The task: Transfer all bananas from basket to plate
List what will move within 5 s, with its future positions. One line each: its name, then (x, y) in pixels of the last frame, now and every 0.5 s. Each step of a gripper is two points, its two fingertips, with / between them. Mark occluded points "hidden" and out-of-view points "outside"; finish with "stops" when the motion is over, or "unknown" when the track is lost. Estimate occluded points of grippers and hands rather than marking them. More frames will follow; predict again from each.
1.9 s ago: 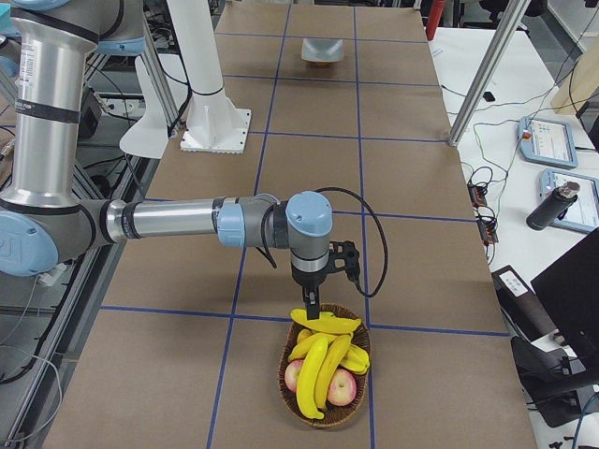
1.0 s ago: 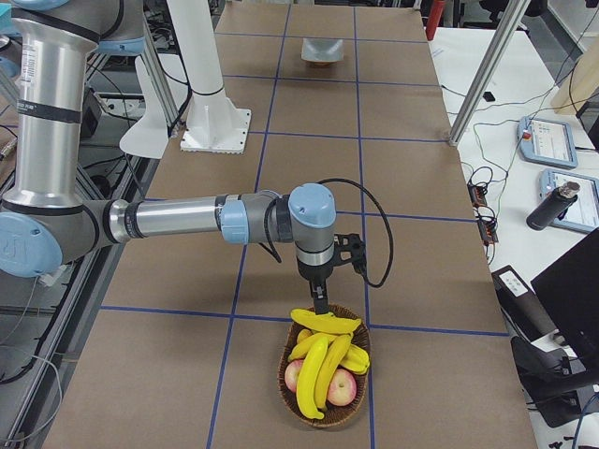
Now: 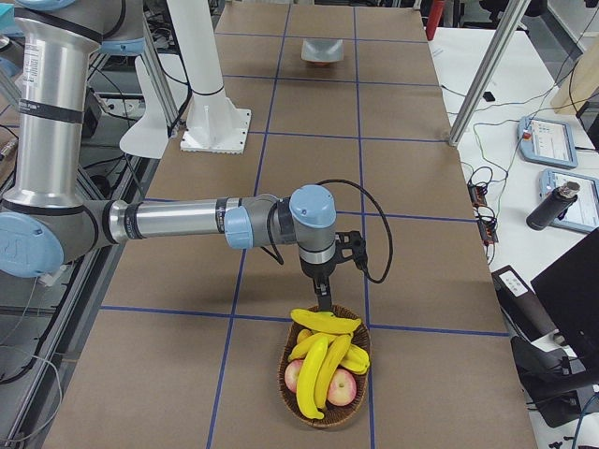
short yellow banana: (325, 323) (325, 323) (325, 323) (325, 323) (326, 322) (326, 320) (330, 313) (341, 300) (354, 272) (375, 201) (385, 145)
robot's right gripper: (318, 275)/(324, 306) (316, 283)/(316, 313) (311, 295)/(307, 323) (311, 301)/(306, 328) (310, 308)/(305, 333) (309, 318)/(306, 334) (311, 317)/(309, 330) (319, 310)/(317, 324) (346, 266)/(347, 280) (373, 197)/(378, 210) (372, 146)/(380, 156)

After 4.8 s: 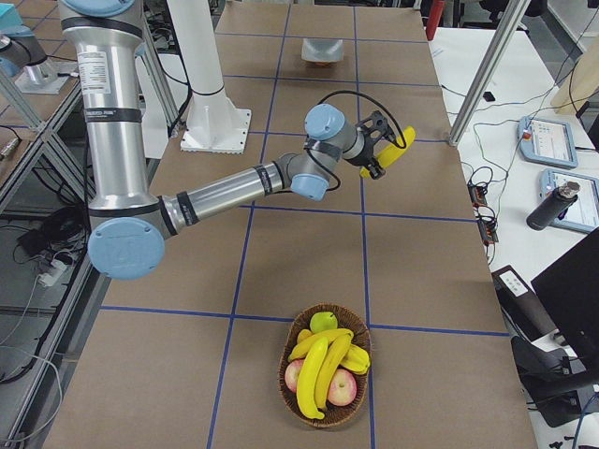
short yellow banana: (389, 153) (377, 126) (365, 99) (368, 87) (375, 79) (383, 71) (392, 64) (389, 59) (381, 56) (373, 53) (372, 51)
robot's left gripper: outside outside outside (369, 8)/(375, 4) (364, 23)/(374, 22) (373, 32)/(384, 32) (375, 34)/(388, 34) stops
robot's right gripper: (375, 159)/(382, 170) (364, 132)/(370, 141) (354, 107)/(359, 114) (351, 97)/(356, 103) (355, 90)/(360, 95) (370, 82)/(375, 87) (386, 75)/(390, 80) (379, 71)/(383, 75) (371, 68)/(375, 72) (366, 66)/(370, 69) (364, 63)/(368, 67)

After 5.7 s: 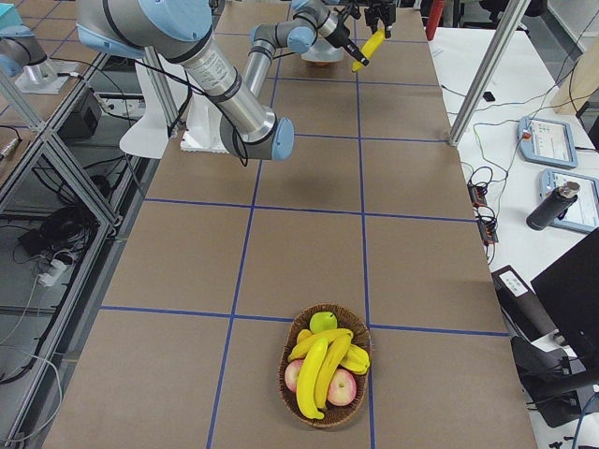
short yellow banana: (370, 49) (369, 48) (368, 48) (367, 49) (353, 43) (338, 36) (329, 33) (326, 33) (323, 33) (324, 39) (325, 46)
robot's left gripper: (376, 40)/(387, 40) (377, 42)/(384, 42) (377, 42)/(384, 42) (377, 43)/(384, 43) (367, 38)/(373, 38) (350, 31)/(355, 31) (335, 29)/(337, 31) (328, 28)/(329, 31) (329, 31)/(330, 36) (329, 35)/(329, 41) (333, 39)/(333, 45)
robot's right gripper: (364, 61)/(368, 65) (363, 59)/(367, 64) (361, 58)/(365, 64) (351, 56)/(360, 68) (369, 78)/(379, 91) (386, 111)/(400, 125) (395, 154)/(415, 168) (394, 191)/(419, 207) (396, 213)/(423, 231) (395, 216)/(422, 235) (394, 218)/(421, 237)

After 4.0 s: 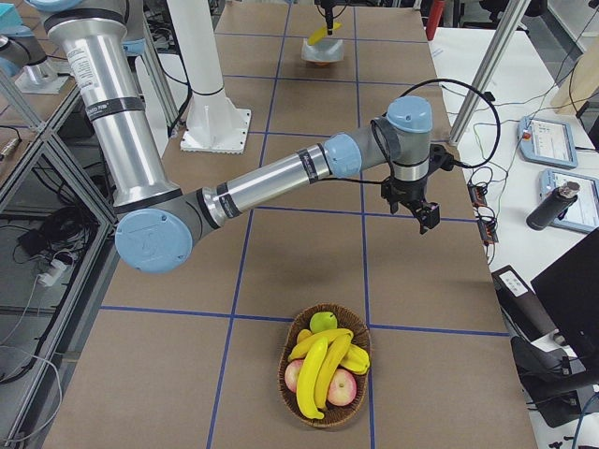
short yellow banana: (323, 33) (324, 39) (325, 46) (327, 52) stops
robot's right gripper: (396, 213)/(423, 231) (395, 216)/(422, 235) (394, 218)/(421, 237) (394, 218)/(421, 237) (387, 235)/(412, 256) (356, 273)/(378, 297) (327, 309)/(349, 335) (311, 336)/(335, 360) (303, 347)/(327, 366) (300, 355)/(321, 371) (299, 358)/(319, 374)

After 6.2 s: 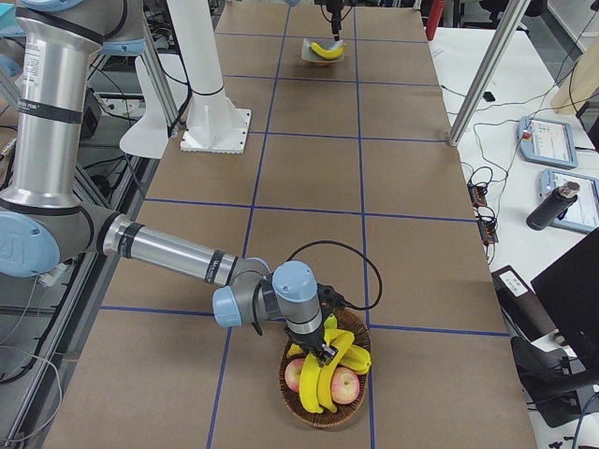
long bright yellow banana: (312, 372) (317, 368) (322, 363) (322, 353) (343, 293) (365, 231) (374, 172) (366, 119) (362, 99) (357, 81) (356, 75)
robot's left gripper: (339, 32)/(337, 42) (339, 32)/(337, 43) (339, 32)/(337, 42) (339, 32)/(336, 42) (338, 33)/(336, 43) (338, 33)/(336, 43) (340, 34)/(338, 44) (350, 39)/(350, 47) (356, 43)/(356, 46) (360, 46)/(355, 45) (356, 54)/(349, 51)
robot's right gripper: (310, 354)/(323, 363) (316, 349)/(330, 357) (320, 344)/(334, 353) (322, 331)/(335, 340) (347, 312)/(361, 322) (379, 236)/(389, 246) (381, 149)/(387, 158) (372, 102)/(375, 111) (365, 81)/(365, 91) (368, 74)/(363, 84) (369, 62)/(362, 71)

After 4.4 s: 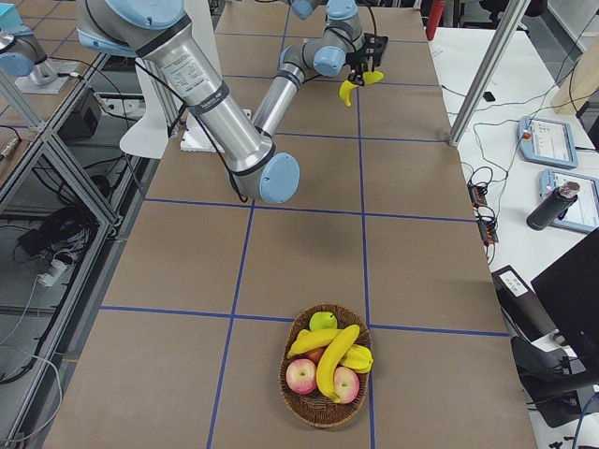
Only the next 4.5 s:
long bright yellow banana: (358, 82) (356, 76) (355, 69) (353, 65) (351, 65) (348, 64) (346, 64) (345, 64) (341, 64) (338, 64)
robot's left gripper: (359, 46)/(355, 45) (357, 53)/(350, 51) (352, 57)/(342, 54) (347, 67)/(336, 65) (347, 68)/(336, 66) (347, 69)/(337, 67) (345, 69)/(340, 68) (345, 68)/(340, 67) (345, 69)/(339, 68) (339, 69)/(335, 69)
robot's right gripper: (366, 75)/(363, 86) (369, 63)/(363, 72) (367, 63)/(361, 71) (365, 58)/(358, 67) (361, 60)/(355, 68) (359, 59)/(352, 66) (357, 58)/(350, 66) (357, 56)/(350, 66) (359, 43)/(348, 63) (369, 69)/(362, 89)

